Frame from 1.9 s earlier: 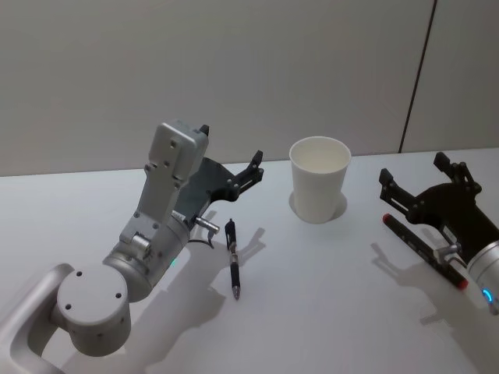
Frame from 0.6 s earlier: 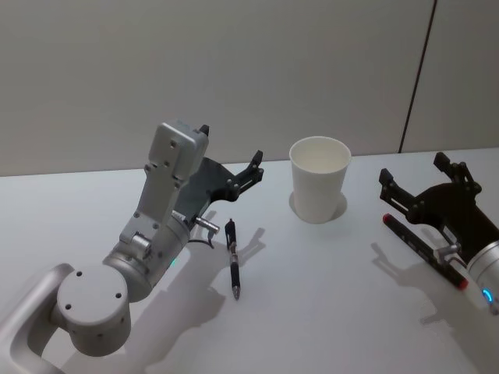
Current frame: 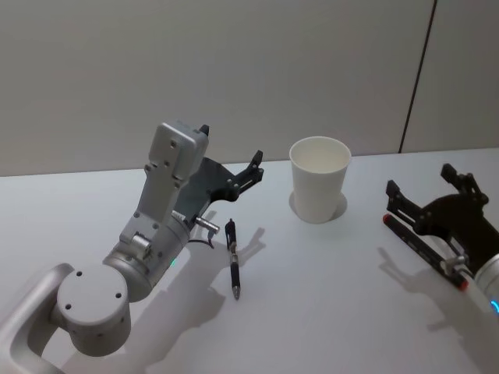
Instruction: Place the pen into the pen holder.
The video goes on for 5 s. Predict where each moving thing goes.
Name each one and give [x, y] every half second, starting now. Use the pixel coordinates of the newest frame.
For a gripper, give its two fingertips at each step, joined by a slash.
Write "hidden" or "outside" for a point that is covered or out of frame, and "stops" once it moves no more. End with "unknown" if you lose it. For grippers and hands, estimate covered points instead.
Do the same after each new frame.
black marker with red ends: [425, 252] [425, 252] [425, 252] [425, 252] [425, 252] [425, 252] [425, 252] [425, 252] [425, 253] [430, 252] [437, 249]
robot's right gripper: [389, 183]/[442, 167] [423, 205]/[478, 189] [452, 223]/outside [444, 223]/[497, 208] [423, 230]/[474, 214] [409, 245]/[457, 228] [400, 253]/[447, 235] [401, 253]/[436, 240] [404, 253]/[432, 242] [416, 246]/[440, 240] [426, 243]/[443, 239]

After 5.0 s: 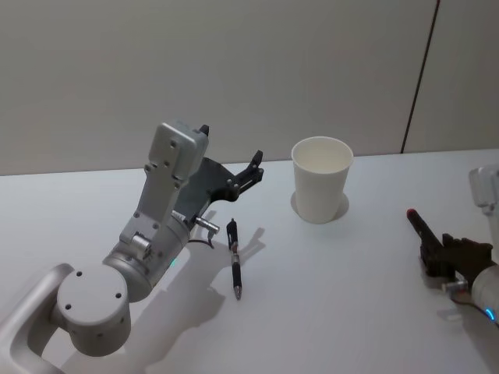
black marker with red ends: [437, 249] [427, 245] [424, 211] [419, 160] [403, 106] [370, 85] [337, 64] [315, 68] [300, 89] [298, 126] [315, 154]
robot's right gripper: [426, 243]/[443, 239] [422, 239]/[431, 237] [418, 211]/[427, 208] [415, 164]/[425, 161] [401, 104]/[412, 100] [366, 50]/[376, 45] [330, 55]/[340, 49] [312, 77]/[321, 71] [298, 97]/[307, 92] [291, 112]/[298, 106] [280, 122]/[303, 103]

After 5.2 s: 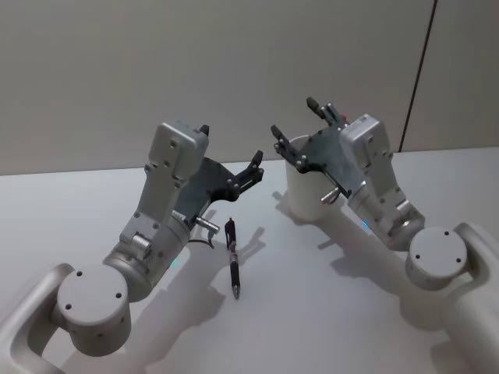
black marker with red ends: [324, 160] [320, 161] [318, 161] [317, 161] stops
robot's left gripper: [207, 131]/[257, 157] [207, 131]/[257, 157] [207, 131]/[257, 157] [207, 131]/[257, 157] [207, 131]/[257, 157] [207, 131]/[257, 157] [207, 132]/[257, 158] [206, 142]/[257, 167] [195, 172]/[246, 195] [199, 203]/[250, 224] [212, 227]/[261, 246]
robot's right gripper: [276, 126]/[307, 102] [273, 120]/[316, 86] [297, 104]/[345, 70] [317, 107]/[368, 76] [348, 127]/[400, 102] [375, 157]/[427, 138] [384, 173]/[436, 156] stops

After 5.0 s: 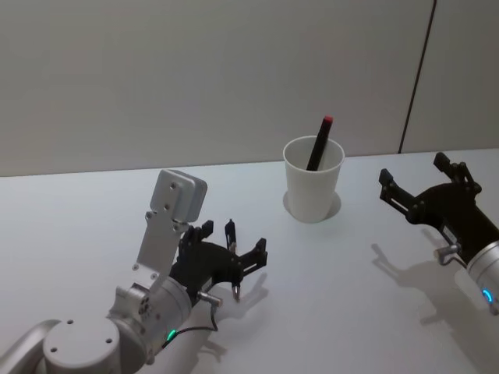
robot's left gripper: [212, 227]/[261, 246] [210, 237]/[260, 252] [211, 241]/[262, 255] [215, 244]/[266, 258] [218, 250]/[268, 266] [216, 255]/[265, 269] [213, 259]/[263, 271] [220, 261]/[253, 268] [223, 263]/[250, 269] [227, 262]/[249, 268] [236, 265]/[244, 267]

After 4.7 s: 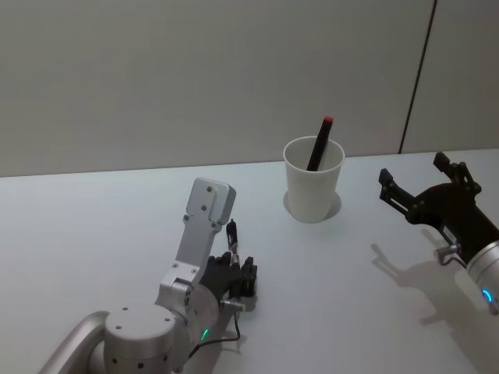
black retractable pen: [235, 259] [244, 256] [221, 231] [199, 206] [172, 157] [189, 127] [241, 126] [290, 127] [320, 134] [329, 137] [331, 138]
robot's left gripper: [230, 262]/[249, 267] [237, 264]/[244, 266] [228, 255]/[235, 257] [195, 220]/[203, 221] [165, 175]/[173, 176] [180, 147]/[187, 149] [221, 142]/[228, 144] [274, 150]/[280, 154] [302, 156]/[309, 161] [311, 158]/[317, 162] [314, 159]/[320, 163]

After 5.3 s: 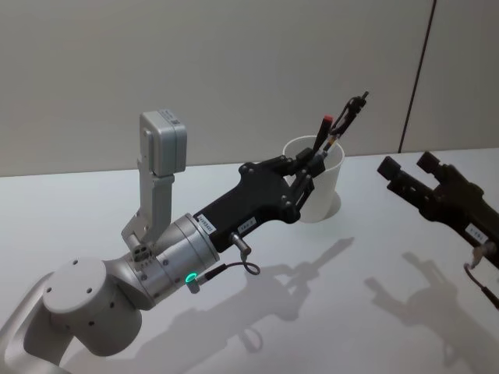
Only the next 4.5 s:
robot's left gripper: [314, 159]/[321, 164] [315, 159]/[321, 164] [315, 159]/[321, 164] [315, 159]/[321, 164] [315, 159]/[321, 164] [315, 159]/[321, 164] [315, 159]/[321, 164] [315, 160]/[321, 164] [312, 154]/[328, 165] [303, 147]/[340, 173]
robot's right gripper: [385, 163]/[423, 156] [372, 141]/[397, 147] [349, 126]/[373, 140] [326, 124]/[353, 139] [315, 126]/[344, 141] [314, 129]/[336, 139] [323, 133]/[330, 137] stops

